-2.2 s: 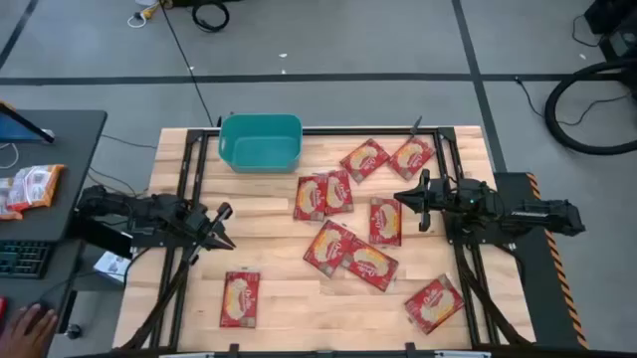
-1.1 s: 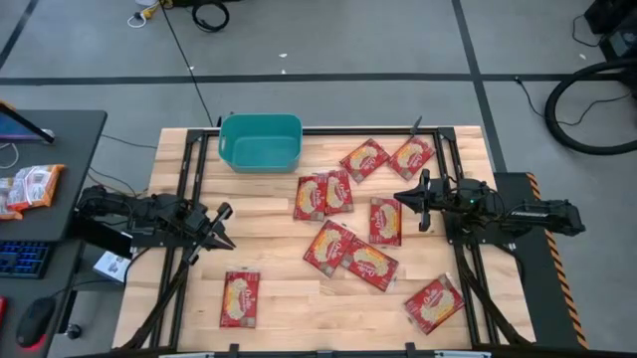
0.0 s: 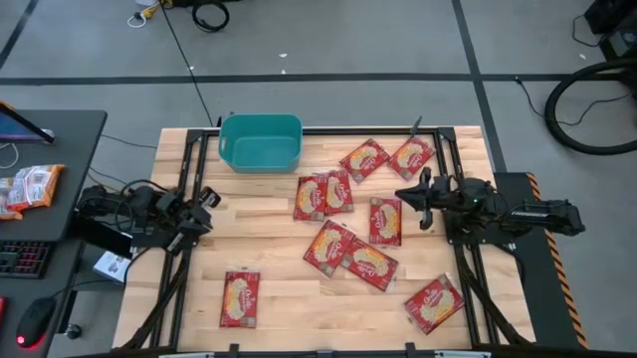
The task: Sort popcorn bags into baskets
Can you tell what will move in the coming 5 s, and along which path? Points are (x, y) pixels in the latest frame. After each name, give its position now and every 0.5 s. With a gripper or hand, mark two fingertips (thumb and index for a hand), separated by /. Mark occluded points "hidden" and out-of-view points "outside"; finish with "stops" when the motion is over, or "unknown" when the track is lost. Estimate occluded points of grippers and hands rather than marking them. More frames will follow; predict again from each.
robot's left gripper: (213, 228)/(211, 230) (236, 202)/(235, 204) (257, 206)/(257, 208) (276, 201)/(277, 205) (286, 194)/(288, 199) (300, 198)/(302, 204) (306, 202)/(309, 213) (305, 208)/(307, 219) (317, 210)/(317, 221) stops
robot's right gripper: (395, 192)/(395, 191) (400, 187)/(399, 185) (398, 190)/(398, 188) (392, 195)/(392, 193) (391, 190)/(391, 189) (390, 187)/(390, 186) (383, 194)/(383, 193) (368, 198)/(368, 197) (362, 198)/(363, 196) stops

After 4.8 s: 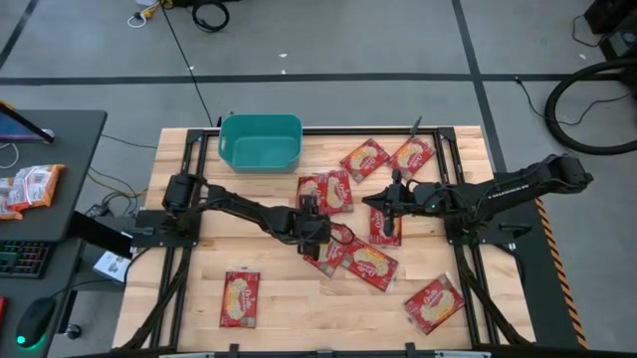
red popcorn bag: (311, 198) (310, 198) (308, 198) (307, 200) (301, 197) (298, 188) (281, 164) (264, 141) (242, 136) (248, 141) (254, 146)
robot's left gripper: (317, 213)/(316, 228) (313, 212)/(312, 224) (309, 215)/(309, 218) (310, 215)/(310, 215) (301, 195)/(301, 195) (293, 184)/(293, 184) (273, 160)/(273, 160) (252, 128)/(252, 128) (239, 128)/(239, 128) (241, 135)/(241, 135) (245, 138)/(246, 138)

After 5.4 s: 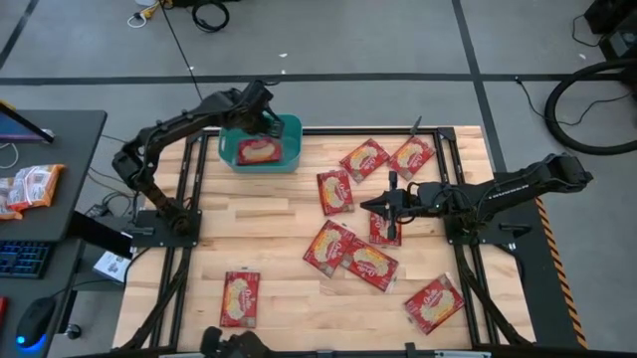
robot's left gripper: (263, 129)/(267, 130) (287, 147)/(290, 152) (304, 164)/(306, 171) (298, 224)/(297, 232) (297, 239)/(296, 252) (308, 253)/(304, 265) (309, 254)/(304, 265) (307, 256)/(305, 262) (303, 254)/(303, 254) (295, 213)/(295, 213) (274, 172)/(275, 172)

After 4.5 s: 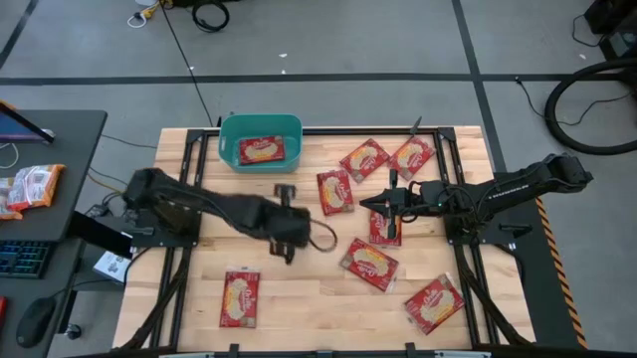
red popcorn bag: hidden hidden (263, 137) (272, 133) (279, 137) (274, 144) (272, 148) (271, 151) stops
hand on the left: outside outside outside outside (229, 351)/(242, 331) (215, 353)/(224, 328) outside outside outside outside outside
robot's left gripper: (295, 213)/(295, 213) (274, 172)/(275, 172) (259, 137)/(259, 137) (270, 107)/(270, 107) (285, 120)/(285, 120) (260, 127)/(260, 129) (248, 115)/(247, 128) (279, 128)/(281, 139) (306, 173)/(305, 183) (313, 188)/(312, 198) (309, 194)/(308, 204)

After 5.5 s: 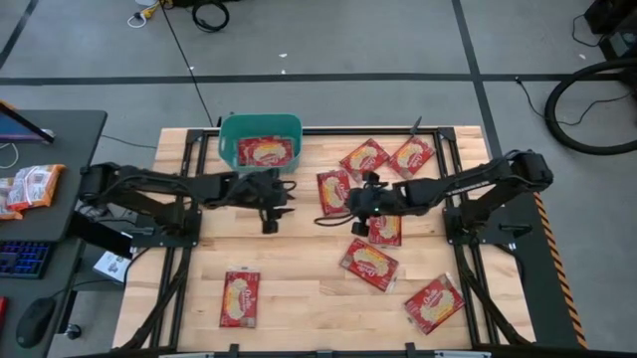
red popcorn bag: (334, 192) (334, 192) (334, 192) (334, 191) (333, 193) (319, 191) (282, 183) (255, 162) (246, 151) (250, 131) (255, 130)
robot's left gripper: (296, 199)/(296, 210) (288, 209)/(289, 219) (276, 205)/(277, 214) (279, 200)/(282, 209) (282, 199)/(284, 209) (274, 193)/(276, 205) (266, 202)/(266, 214) (263, 203)/(264, 214) (264, 209)/(265, 220) (263, 207)/(264, 218) (263, 204)/(265, 215)
robot's right gripper: (345, 203)/(345, 199) (334, 217)/(334, 206) (327, 220)/(326, 210) (327, 215)/(327, 214) (326, 203)/(326, 203) (305, 195)/(305, 194) (269, 178)/(269, 178) (248, 149)/(248, 149) (241, 133)/(241, 133) (244, 119)/(244, 119) (250, 126)/(250, 126)

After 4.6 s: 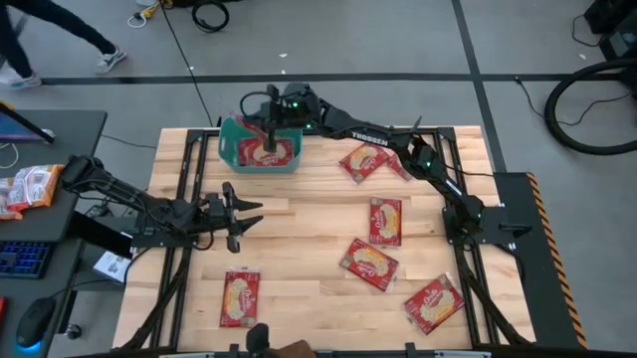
red popcorn bag: (252, 126) (256, 131) (253, 147) (262, 148) (272, 151) stops
hand on the right: (276, 356)/(269, 349) (283, 356)/(277, 349) (288, 356)/(281, 344) (303, 352)/(296, 334) (322, 351)/(319, 329) (336, 355)/(340, 336) (358, 356)/(365, 343) outside outside outside outside
robot's left gripper: (263, 205)/(265, 216) (263, 204)/(265, 214) (263, 203)/(265, 214) (263, 204)/(265, 215) (263, 201)/(265, 212) (256, 187)/(261, 197) (252, 181)/(258, 190) stops
robot's right gripper: (243, 120)/(243, 120) (249, 124)/(249, 124) (248, 135)/(248, 135) (266, 126)/(267, 126) (284, 127)/(286, 124) (300, 127)/(304, 118) (331, 143)/(335, 135) (339, 160)/(342, 152) (338, 162)/(342, 155) (336, 165)/(340, 157) (340, 166)/(343, 161)

